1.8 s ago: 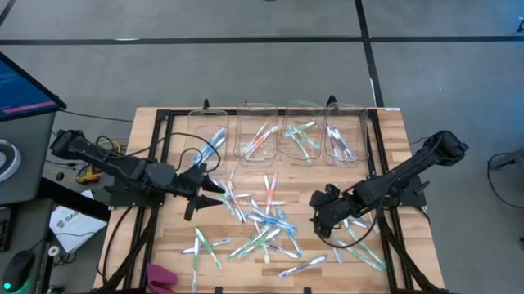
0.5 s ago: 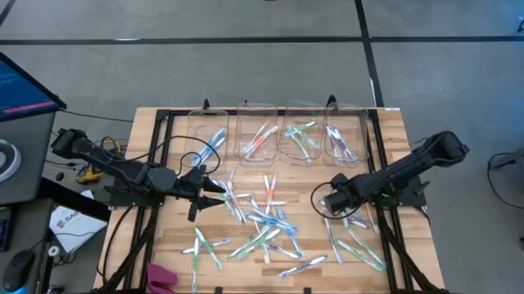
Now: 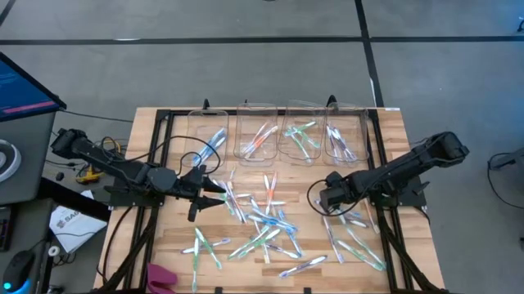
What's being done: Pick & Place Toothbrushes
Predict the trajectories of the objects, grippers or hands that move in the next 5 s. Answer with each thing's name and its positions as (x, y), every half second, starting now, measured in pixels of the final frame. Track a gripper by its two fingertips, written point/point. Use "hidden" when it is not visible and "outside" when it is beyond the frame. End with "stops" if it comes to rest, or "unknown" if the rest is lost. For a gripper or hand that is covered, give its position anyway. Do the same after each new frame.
green and white toothbrush: (338, 208) (338, 208) (336, 206) (328, 200) (316, 194) (305, 191) (303, 163) (302, 151) (302, 139) (302, 133) (305, 134)
robot's right gripper: (331, 198)/(339, 193) (332, 194)/(338, 191) (330, 192)/(331, 191) (322, 193)/(322, 193) (312, 194)/(312, 193) (301, 191)/(301, 191) (301, 162)/(301, 161) (305, 125)/(305, 125) (300, 128)/(300, 128) (301, 133)/(304, 132) (299, 130)/(305, 126)

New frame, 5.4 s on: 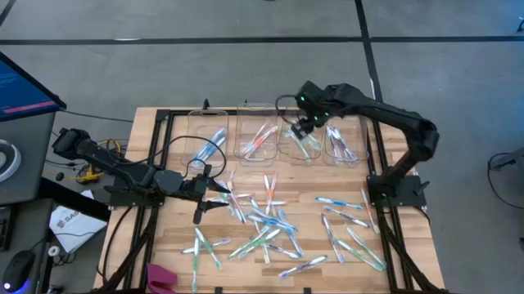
robot's left gripper: (231, 193)/(229, 204) (233, 196)/(231, 207) (237, 198)/(236, 208) (237, 198)/(236, 209) (238, 198)/(236, 209) (238, 198)/(236, 209) (238, 198)/(236, 209) (237, 205)/(234, 216) (238, 201)/(236, 212) (237, 201)/(235, 212) (237, 207)/(234, 217)
robot's right gripper: (303, 129)/(309, 125) (317, 169)/(321, 161) (313, 176)/(317, 168) (300, 176)/(304, 169) (276, 174)/(280, 167) (270, 171)/(274, 165) (273, 170)/(276, 162) (312, 178)/(319, 170) (324, 186)/(330, 180) (324, 185)/(330, 179) (317, 188)/(323, 182)

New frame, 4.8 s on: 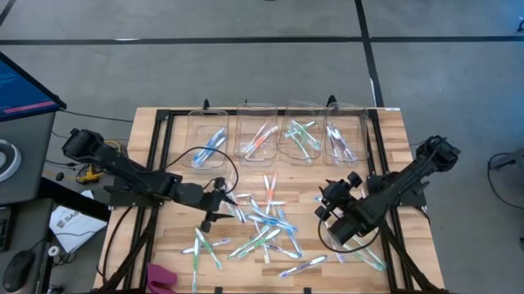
robot's left gripper: (237, 206)/(234, 216) (235, 210)/(231, 220) (230, 210)/(227, 219) (232, 203)/(229, 213) (234, 193)/(233, 203) (238, 194)/(237, 204) (247, 182)/(247, 192) (266, 190)/(266, 200) (265, 189)/(264, 199) (255, 194)/(254, 203) (244, 192)/(244, 201)
robot's right gripper: (320, 186)/(325, 180) (315, 194)/(320, 187) (309, 196)/(314, 190) (310, 198)/(314, 192) (309, 208)/(313, 200) (305, 211)/(308, 204) (303, 206)/(306, 199) stops

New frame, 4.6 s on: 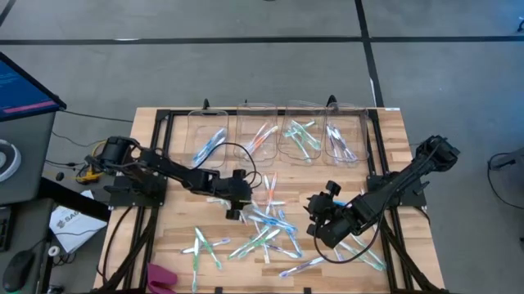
orange and white toothbrush: (228, 187) (228, 189) (228, 190) (228, 192) (228, 193) hidden (233, 184) (242, 170) (247, 135) (253, 126) (255, 135)
green and white toothbrush: (224, 198) hidden hidden hidden hidden hidden hidden hidden (224, 182) stops
purple and white toothbrush: (232, 202) (231, 204) (230, 206) (228, 208) (227, 209) (226, 210) (226, 212) stops
orange and white toothbrush: (236, 202) (234, 204) (232, 206) (230, 208) (229, 208) (228, 209) (231, 213) (234, 218) stops
orange and white toothbrush: (228, 198) (225, 198) (222, 198) (219, 198) (219, 198) hidden (222, 189) stops
robot's left gripper: (252, 194)/(250, 203) (243, 193)/(242, 202) (236, 197)/(235, 206) (231, 200)/(231, 209) (230, 203)/(230, 204) (234, 195)/(234, 196) (241, 185)/(241, 186) (253, 175)/(253, 176) (257, 135)/(257, 135) (260, 119)/(261, 120) (256, 124)/(258, 126)

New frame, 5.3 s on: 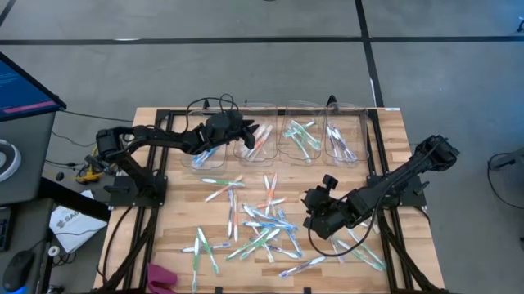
robot's left gripper: (254, 122)/(259, 126) (260, 130)/(265, 136) (261, 155)/(261, 163) (259, 169)/(258, 177) (256, 190)/(253, 199) (249, 208)/(244, 217) (249, 211)/(243, 221) stops
robot's right gripper: (302, 199)/(305, 192) (302, 199)/(305, 192) (301, 199)/(304, 192) (300, 196)/(304, 190) (306, 208)/(308, 202) (320, 226)/(322, 219) (338, 202)/(342, 196) (330, 205)/(332, 199) (324, 205)/(327, 199) (323, 202)/(324, 198) (322, 198)/(322, 198)

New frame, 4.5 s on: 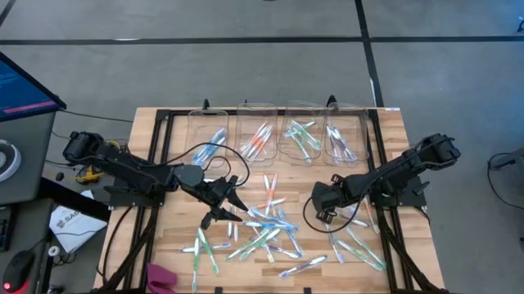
blue and white toothbrush: hidden hidden hidden (303, 209) (290, 209) (278, 208) (275, 207) (275, 206) (266, 206) (228, 185) (206, 168)
robot's left gripper: (248, 212)/(243, 221) (248, 212)/(243, 221) (248, 211)/(243, 221) (253, 192)/(252, 202) (267, 203)/(265, 214) (276, 203)/(274, 214) (279, 206)/(278, 212) (278, 209)/(278, 209) (276, 209)/(276, 209) (242, 177)/(242, 178) (221, 160)/(221, 160)
robot's right gripper: (323, 202)/(324, 198) (322, 198)/(322, 198) (311, 200)/(311, 200) (286, 214)/(286, 213) (272, 218)/(272, 217) (267, 212)/(267, 211) (267, 211)/(267, 209) (268, 214)/(267, 204) (283, 209)/(283, 197) (305, 201)/(308, 189) (323, 184)/(331, 176)

